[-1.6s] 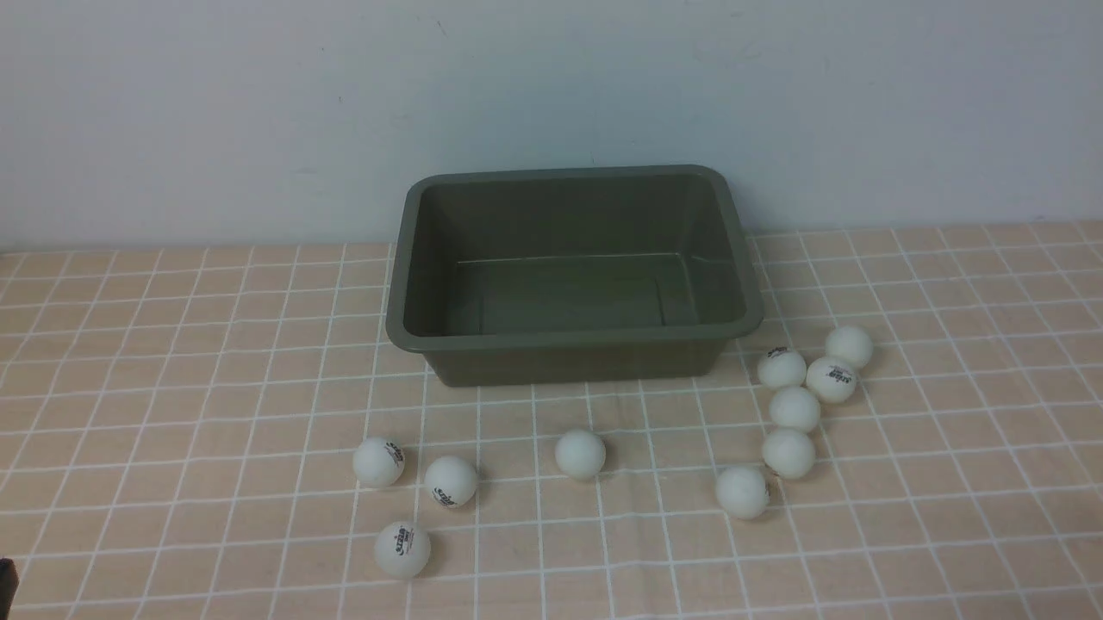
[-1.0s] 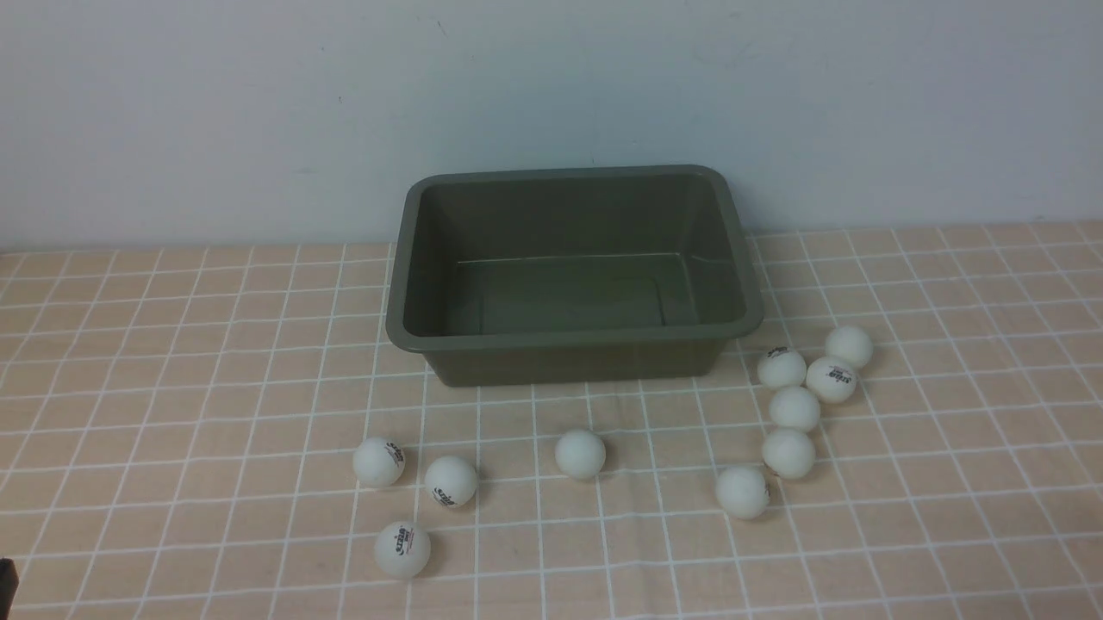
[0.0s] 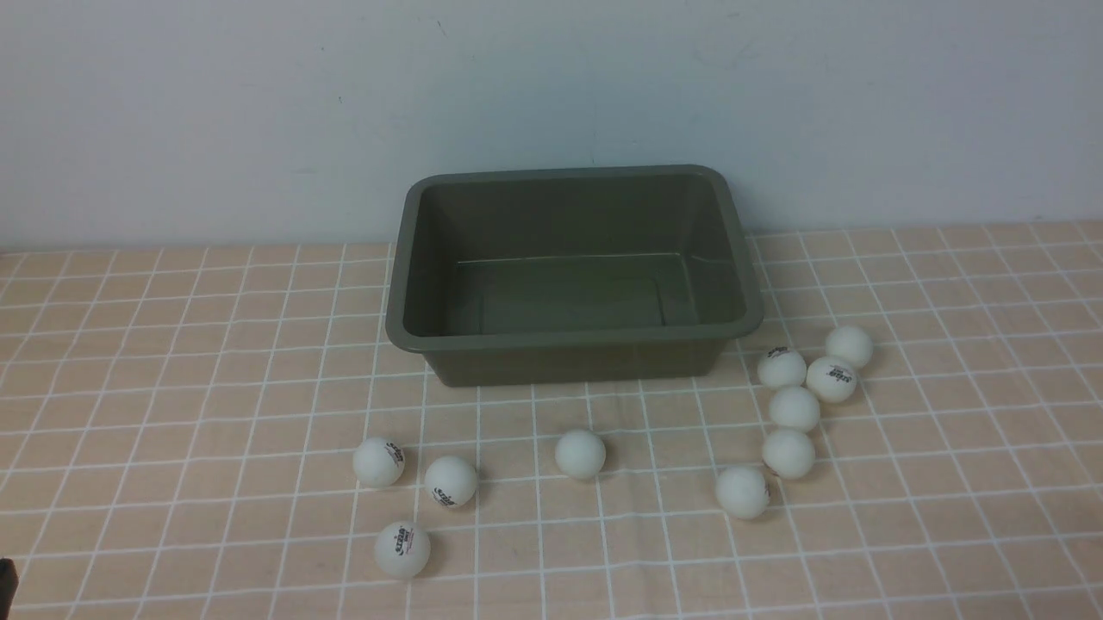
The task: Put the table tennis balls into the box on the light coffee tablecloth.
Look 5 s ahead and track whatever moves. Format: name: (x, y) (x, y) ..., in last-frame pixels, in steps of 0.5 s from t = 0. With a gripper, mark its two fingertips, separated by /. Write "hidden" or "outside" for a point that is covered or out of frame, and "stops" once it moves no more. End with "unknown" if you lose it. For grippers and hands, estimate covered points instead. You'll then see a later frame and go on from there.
robot's left gripper: (1, 582)/(1, 582) (40, 583)/(40, 582) outside outside (165, 515)/(165, 515) (272, 440)/(272, 440) stops
robot's right gripper: outside outside outside outside outside (1049, 420)/(1049, 420) (944, 293)/(953, 294) (908, 277)/(921, 277) (844, 303)/(870, 300) (834, 310)/(885, 305) (826, 335)/(875, 330)

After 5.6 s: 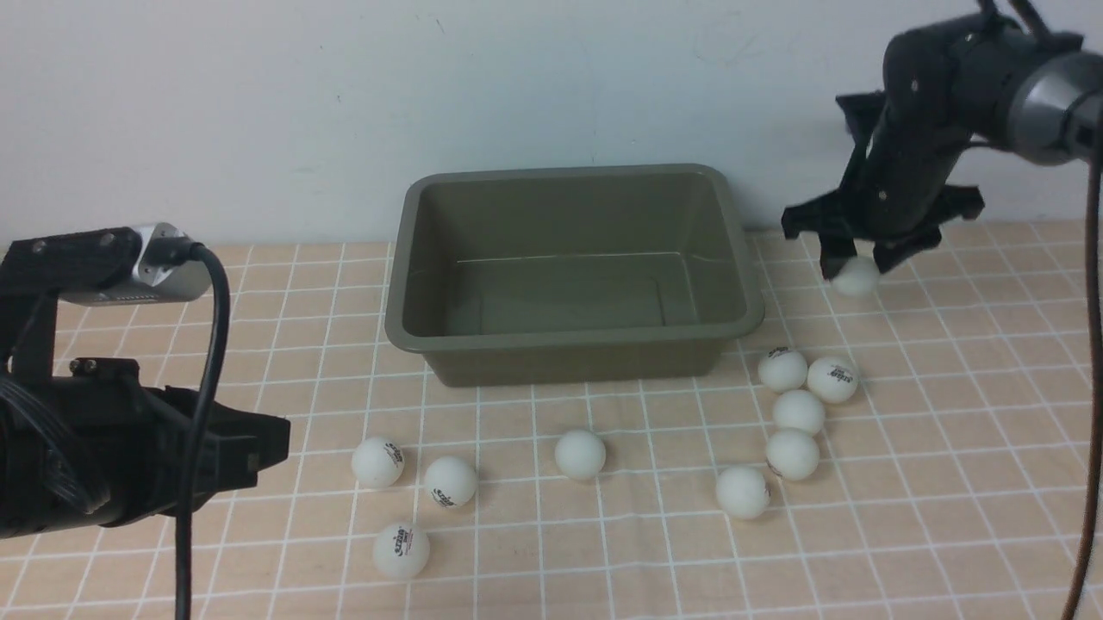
white table tennis ball: (855, 276) (702, 224) (648, 284) hidden hidden hidden (619, 339) (619, 339) (619, 339) (619, 339) (575, 342)
white table tennis ball: (832, 379) (832, 379) (832, 379) (832, 379) (832, 379) (832, 379) (832, 379) (842, 378) (806, 304) (692, 226) (688, 288)
white table tennis ball: (782, 370) (782, 370) (782, 370) (782, 370) (782, 370) (782, 370) (782, 370) (771, 364) (750, 353) stops
robot's right gripper: (831, 271)/(875, 267) (666, 218)/(706, 216) (621, 275)/(668, 266) (768, 149)/(832, 135) (855, 283)/(921, 276) (839, 342)/(896, 332) (820, 374)/(873, 363) (814, 384)/(857, 375) (826, 290)/(868, 284) (663, 227)/(700, 219) (643, 250)/(695, 241)

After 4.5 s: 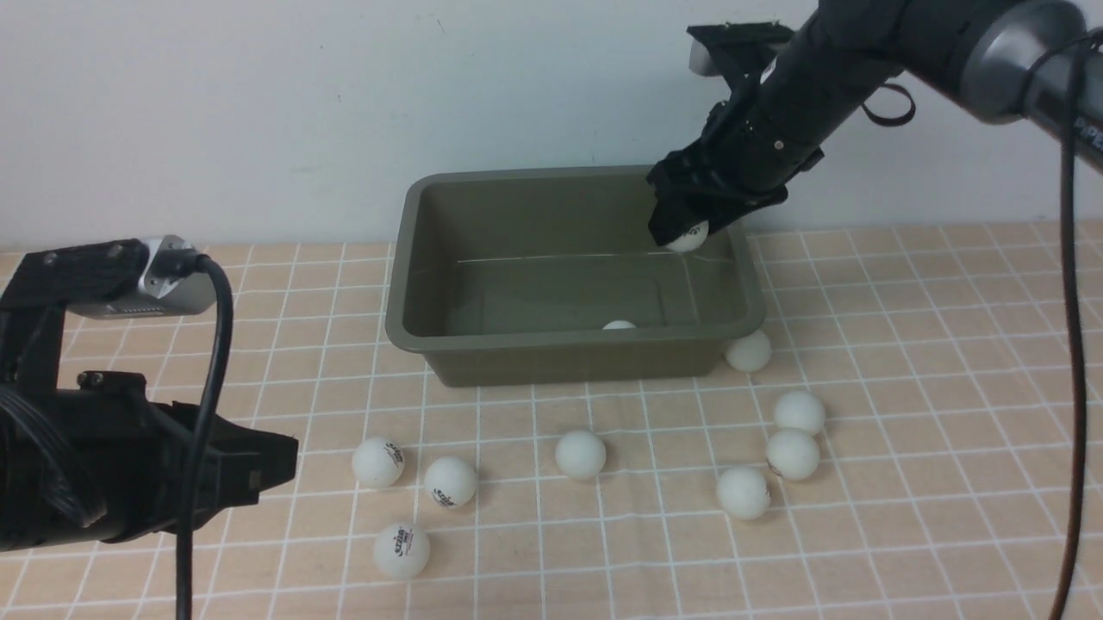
white table tennis ball: (619, 339) (572, 342) (518, 345) (464, 346) hidden hidden hidden hidden hidden hidden hidden
white table tennis ball: (686, 231) (688, 292) (689, 338) hidden hidden hidden hidden hidden hidden hidden hidden
white table tennis ball: (798, 413) (798, 413) (798, 413) (798, 413) (798, 413) (800, 413) (820, 392) (769, 287) (655, 301) (490, 309) (468, 288)
robot's right gripper: (661, 232)/(698, 225) (642, 247)/(695, 238) (769, 164)/(839, 143) (818, 361)/(888, 342) (779, 377)/(845, 361) (773, 400)/(824, 388) (784, 409)/(826, 398) (768, 256)/(812, 248) (631, 268)/(670, 258) (637, 172)/(699, 153) (763, 214)/(835, 185)

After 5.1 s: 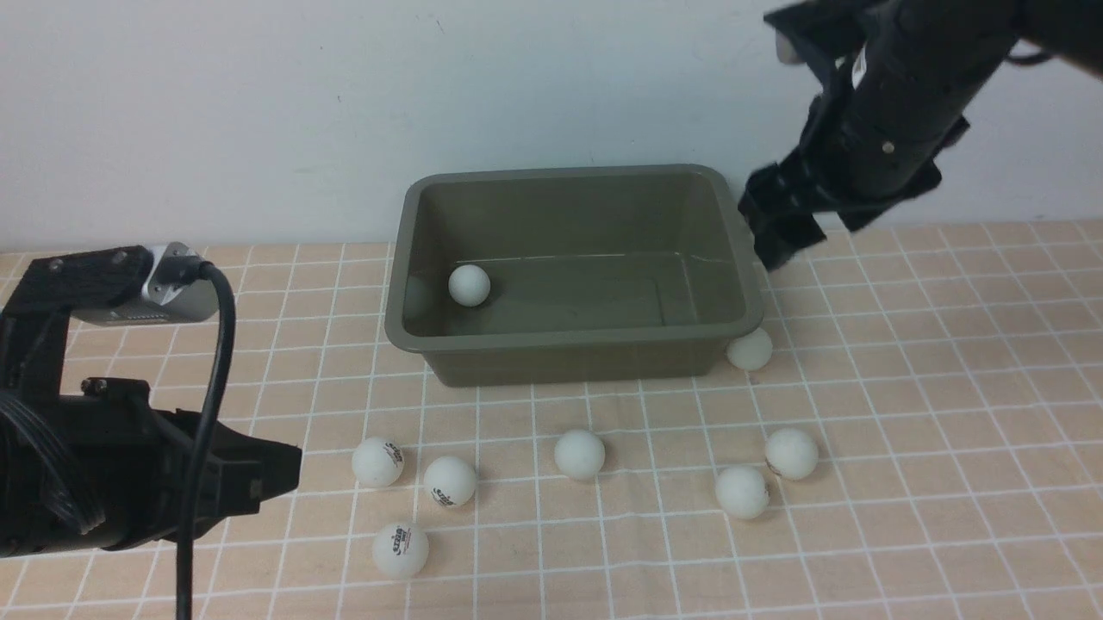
white table tennis ball: (469, 286) (471, 310) stops
white table tennis ball: (793, 455) (793, 455) (809, 450) (826, 446) (761, 302) (695, 209) (646, 314) (604, 257) (591, 260) (599, 260) (607, 259)
robot's right gripper: (774, 254)/(845, 223) (773, 429)/(837, 402) (763, 444)/(821, 418) (805, 439)/(846, 426) (833, 387)/(876, 371) (656, 208)/(694, 197) (638, 270)/(692, 252) (831, 129)/(889, 102) (861, 324)/(877, 282) (808, 335)/(821, 284) (775, 340)/(792, 296)

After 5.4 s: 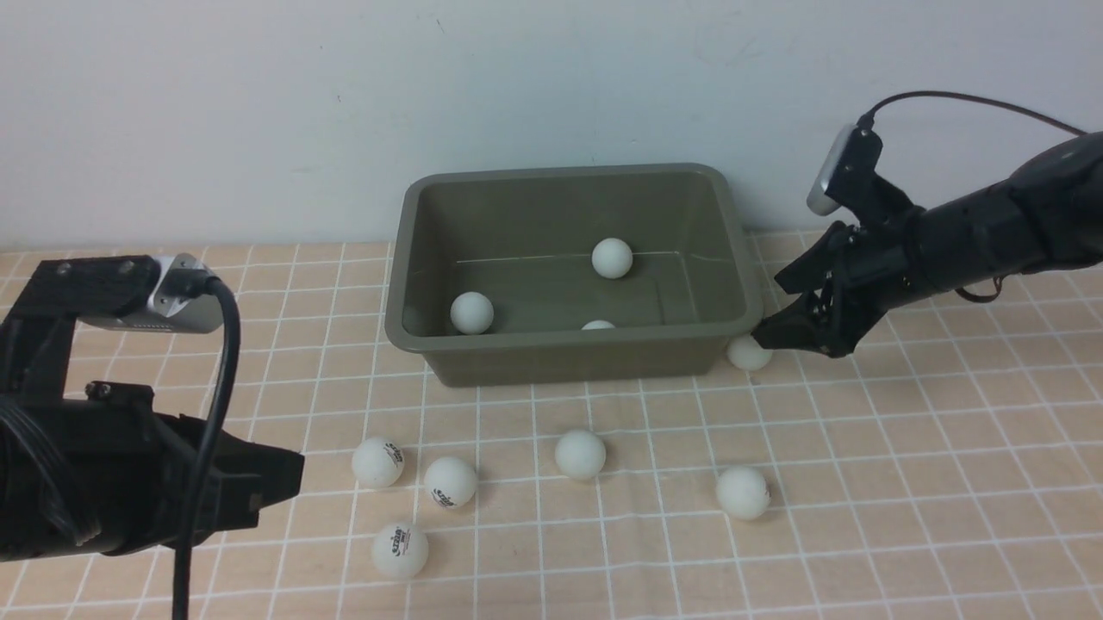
white table tennis ball: (750, 350) (748, 350) (746, 350) (742, 310) (739, 245) (729, 199) (694, 230) (659, 261) (631, 286) stops
robot's right gripper: (757, 333)/(778, 286) (751, 357)/(771, 314) (735, 359)/(754, 325) (743, 363)/(757, 338) (853, 306)/(873, 284) (687, 209)/(709, 185) (623, 239)/(654, 216) (738, 185)/(778, 158) (774, 364)/(824, 351) (735, 457)/(781, 418) (721, 485)/(764, 449)

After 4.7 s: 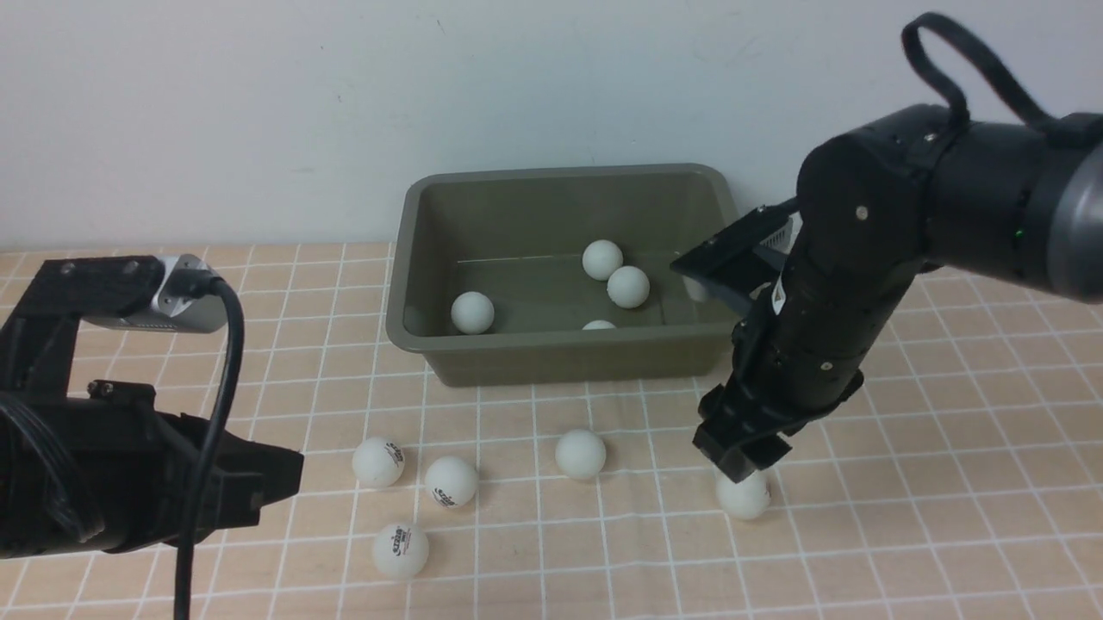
white table tennis ball: (743, 493) (743, 493) hidden (629, 215) hidden (638, 217) (635, 251) (641, 317) (640, 333) stops
robot's left gripper: (290, 471)/(290, 471) (290, 472)/(290, 472) (290, 470)/(290, 470) (294, 485)/(294, 485) (267, 395)/(267, 395) (299, 385)/(300, 385) (331, 388)/(369, 402) (324, 386)/(376, 405) (343, 411)/(392, 429) (355, 444)/(401, 462) (352, 453)/(395, 471)
robot's right gripper: (736, 462)/(782, 423) (720, 496)/(762, 459) (726, 496)/(760, 466) (607, 218)/(645, 189) (596, 236)/(630, 210) (617, 221)/(654, 205) (617, 260)/(652, 244) (615, 271)/(655, 252) (665, 207)/(711, 182) outside outside

